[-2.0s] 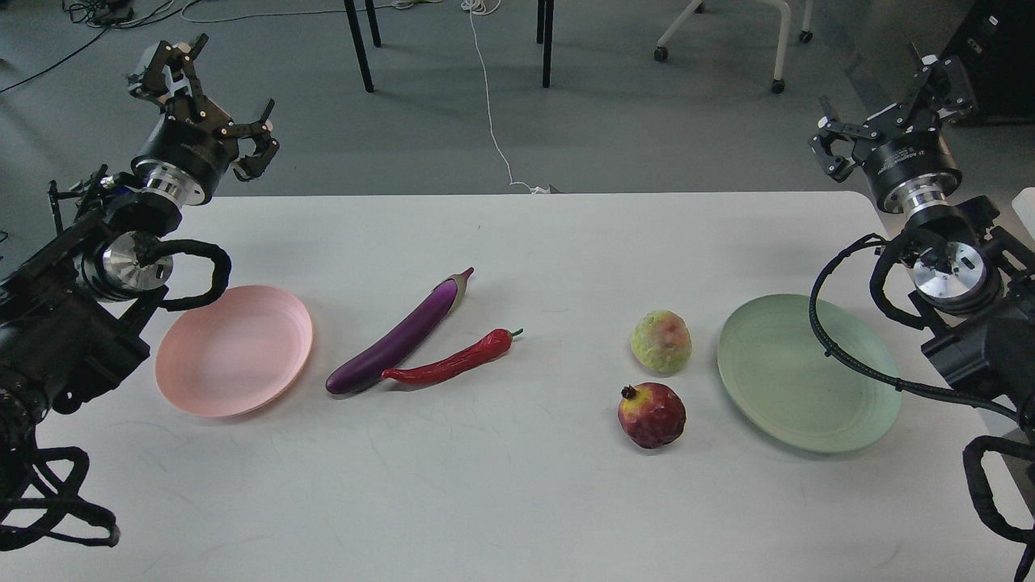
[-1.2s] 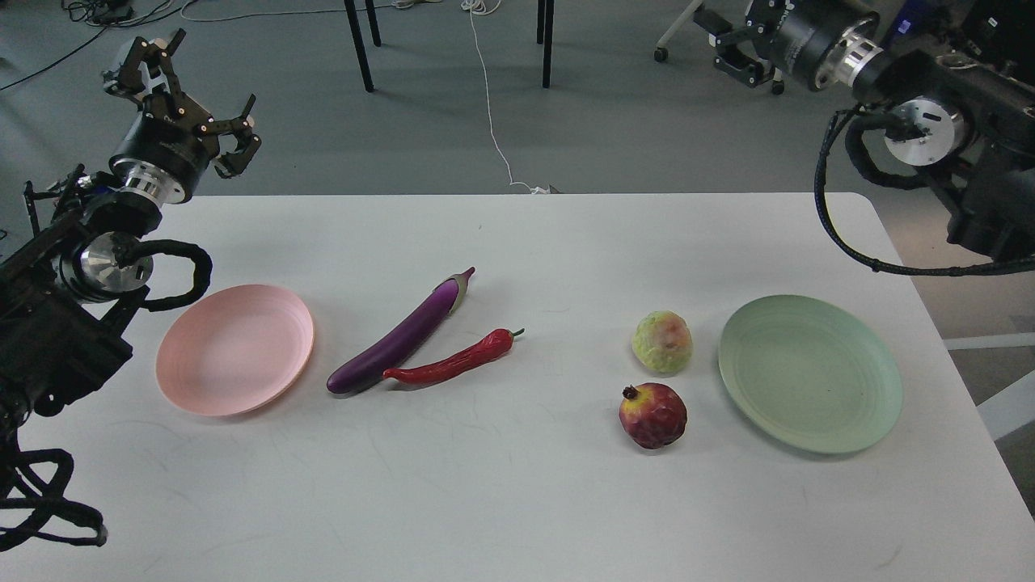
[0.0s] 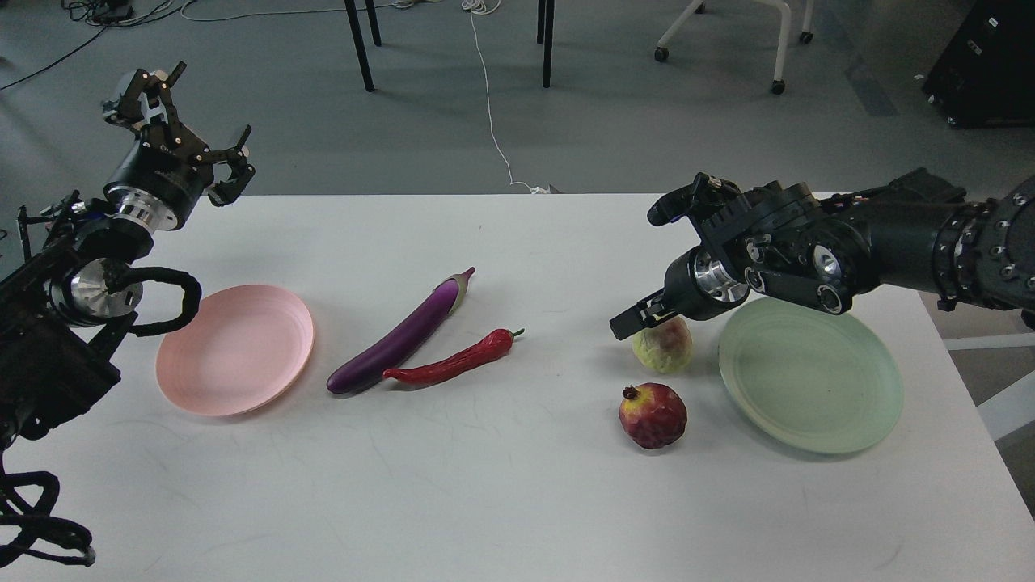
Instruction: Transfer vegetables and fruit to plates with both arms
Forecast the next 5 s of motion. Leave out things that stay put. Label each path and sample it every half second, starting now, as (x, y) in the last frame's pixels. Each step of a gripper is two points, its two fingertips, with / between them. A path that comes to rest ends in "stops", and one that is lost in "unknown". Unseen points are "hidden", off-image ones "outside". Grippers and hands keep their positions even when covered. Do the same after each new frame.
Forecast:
green-yellow round fruit: (661, 343) (671, 348) (800, 322) (815, 337) (830, 352) (838, 360) stops
dark red pomegranate: (652, 415) (652, 415) (652, 415) (652, 415) (652, 415) (655, 408) (673, 367) (771, 358) (761, 369) stops
robot's left gripper: (183, 68)/(246, 125) (180, 70)/(243, 128) (186, 72)/(247, 129) (189, 72)/(250, 129) (186, 70)/(248, 128) (178, 70)/(241, 127) (177, 71)/(240, 128) (179, 72)/(241, 129) (182, 60)/(245, 118) (316, 53)/(349, 123) (481, 211)/(439, 221)
robot's right gripper: (619, 335)/(662, 315) (644, 342)/(670, 329) (765, 312)/(798, 299) (804, 351)/(857, 332) (666, 323)/(714, 304) (612, 406)/(650, 378) (625, 396)/(646, 380) (759, 370)/(786, 349) (745, 354)/(796, 334) (766, 138)/(802, 174) (883, 54)/(844, 128)

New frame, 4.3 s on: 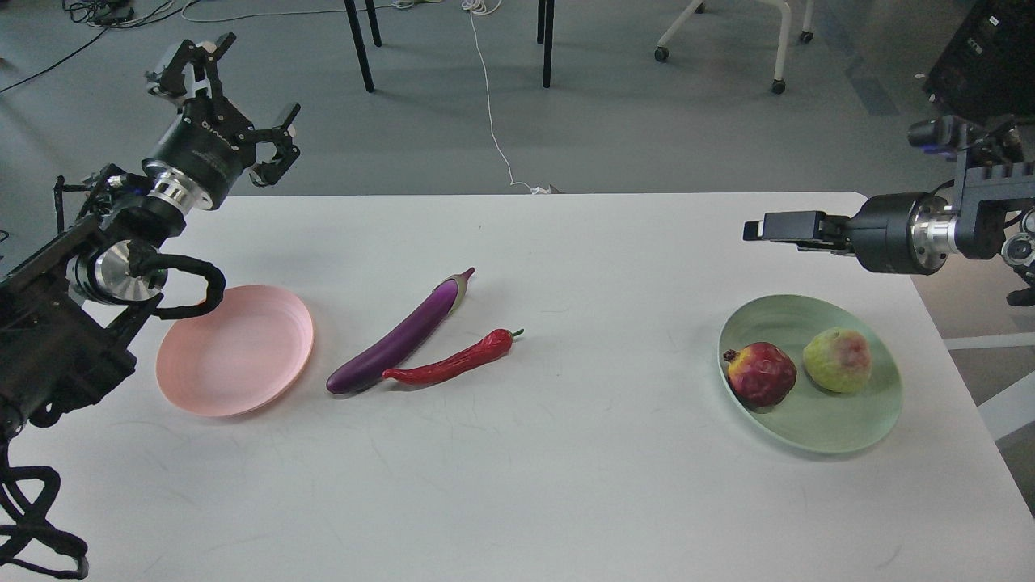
purple eggplant: (401, 336) (401, 336) (401, 336) (403, 336) (311, 286) (264, 289) (247, 330) (242, 346) (232, 340) stops
robot's left gripper: (239, 41)/(298, 105) (438, 139)/(414, 180) (477, 296)/(433, 266) (435, 322)/(426, 313) (409, 265)/(403, 262) (228, 297)/(217, 294) (249, 314)/(204, 304) (340, 239)/(296, 222) (445, 343)/(422, 310) (460, 375)/(446, 351) (444, 377)/(442, 373)
robot's right gripper: (745, 228)/(795, 241) (844, 58)/(837, 127) (926, 82)/(857, 142) (965, 104)/(886, 157) (969, 99)/(889, 151) (972, 97)/(891, 149) (977, 98)/(895, 150) (977, 99)/(895, 151) (988, 113)/(907, 165) (987, 113)/(905, 165) (990, 123)/(909, 173)

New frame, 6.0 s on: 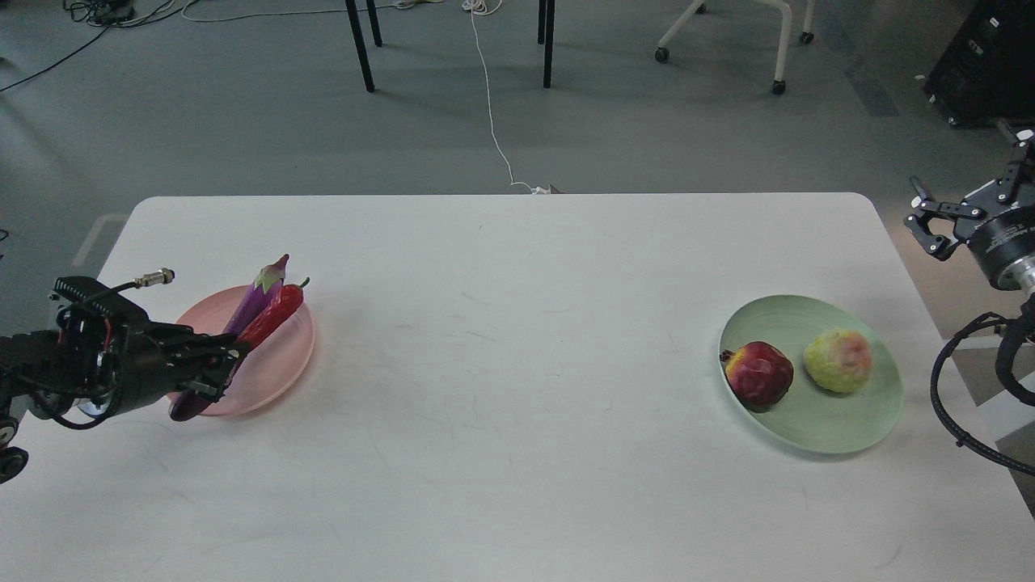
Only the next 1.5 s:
red chili pepper: (256, 333) (265, 344) (273, 356) (273, 356)
robot's left gripper: (250, 357)/(226, 343) (261, 326)/(207, 312) (225, 91)/(239, 155) (191, 46)/(260, 101)
robot's right gripper: (999, 125)/(918, 175) (1018, 129)/(936, 180) outside/(985, 115) (1024, 71)/(931, 115)

